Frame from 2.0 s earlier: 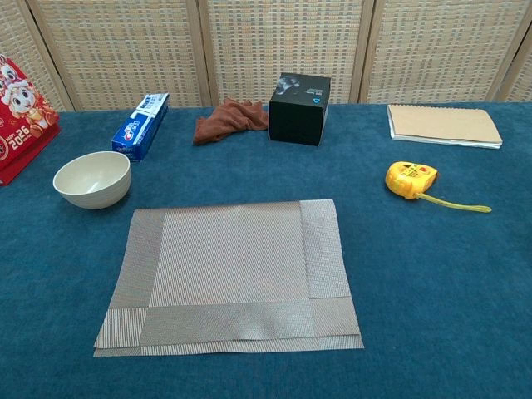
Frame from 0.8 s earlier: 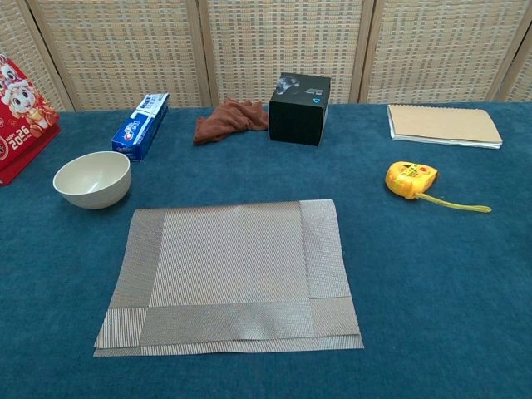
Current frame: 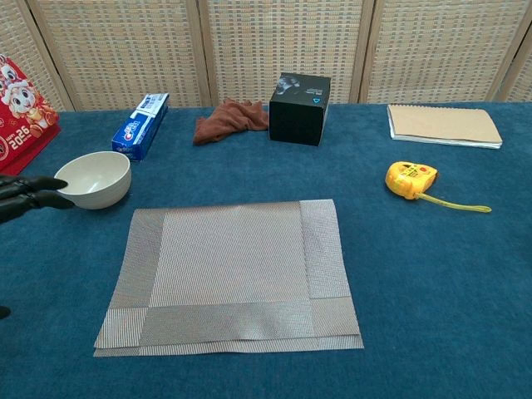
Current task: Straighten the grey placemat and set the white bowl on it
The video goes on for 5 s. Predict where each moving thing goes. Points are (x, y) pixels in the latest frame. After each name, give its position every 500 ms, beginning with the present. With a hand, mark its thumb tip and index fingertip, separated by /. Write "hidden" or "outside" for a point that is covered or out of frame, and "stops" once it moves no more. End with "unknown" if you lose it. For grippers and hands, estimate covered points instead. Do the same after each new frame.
grey placemat: (232, 280) (232, 280) (232, 280) (232, 280) (234, 279) (239, 275) (235, 279) (225, 282) (212, 258) (202, 234) (199, 240)
left robot hand: (8, 312)/(73, 204) (66, 334)/(129, 239) (80, 350)/(143, 257) (96, 346)/(153, 256) (104, 344)/(160, 258) (121, 319)/(162, 262) (125, 308)/(148, 281) (108, 262)/(121, 246) (100, 187)/(109, 166) (108, 147)/(112, 126) (100, 149)/(105, 93)

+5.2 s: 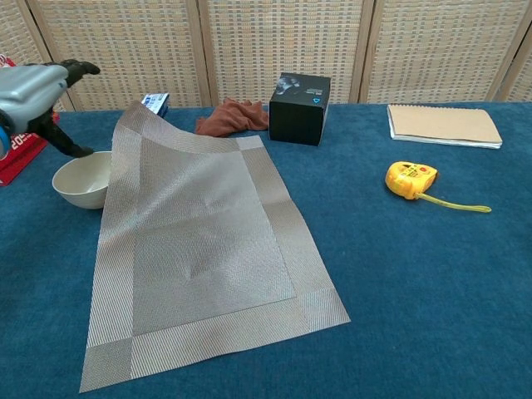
left robot hand: (91, 151)/(98, 72) (12, 159)/(23, 62) outside outside outside outside outside outside outside outside outside
right robot hand: outside outside outside (475, 318)/(427, 213) (373, 342)/(324, 244) (346, 329)/(303, 243) (339, 331)/(300, 249) (316, 303)/(285, 243) (303, 314)/(280, 270) (297, 304)/(292, 276) (303, 294)/(309, 280)

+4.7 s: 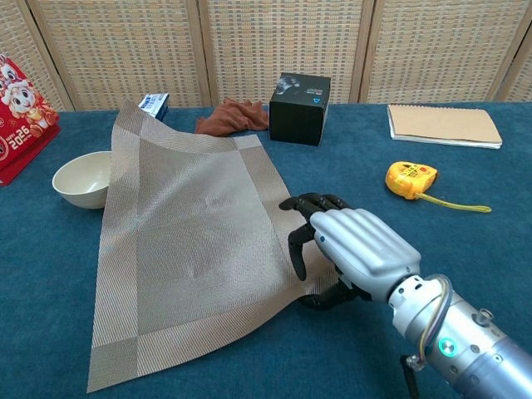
grey placemat: (200, 241) (205, 239) (216, 234) (249, 239) (374, 249) (402, 253) stops
left robot hand: outside outside outside outside outside outside outside outside outside (175, 232)/(208, 189) (207, 236)/(235, 201)
right robot hand: (299, 298)/(303, 278) (306, 291)/(313, 281) (324, 275)/(331, 265) (394, 233)/(411, 230) (525, 204)/(530, 187) outside outside outside outside outside outside

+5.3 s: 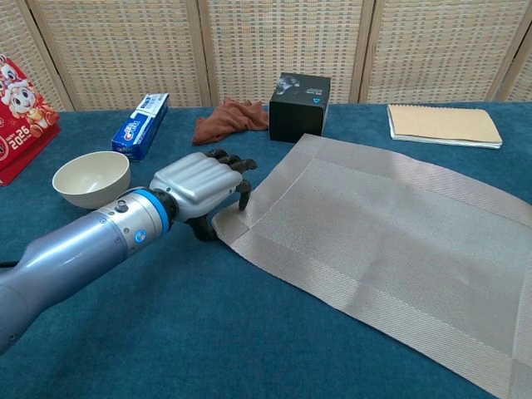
grey placemat: (402, 252) (398, 254) (376, 260) (323, 266) (294, 282) (283, 292) (276, 295) stops
left robot hand: (218, 235)/(241, 209) (226, 219)/(234, 218) (202, 215)/(213, 211) (145, 221)/(156, 218) (104, 266)/(116, 266) (94, 305)/(108, 303) (58, 327)/(124, 237) (31, 249)/(77, 176) (42, 220)/(70, 173) (61, 209)/(76, 183) (82, 214)/(96, 188)

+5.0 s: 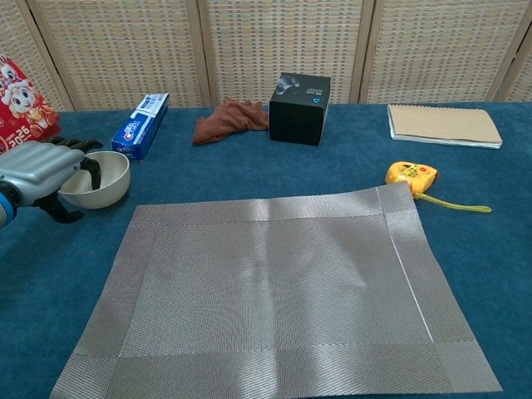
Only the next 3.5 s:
white bowl: (92, 180) (101, 181) (97, 172) (154, 172) (246, 222) (261, 249) (259, 254) (259, 254)
left robot hand: (82, 214)/(96, 188) (89, 212)/(91, 196) (87, 205)/(87, 190) (140, 208)/(141, 193) (219, 257)/(222, 248) (231, 282)/(254, 250) (206, 258)/(245, 195) outside

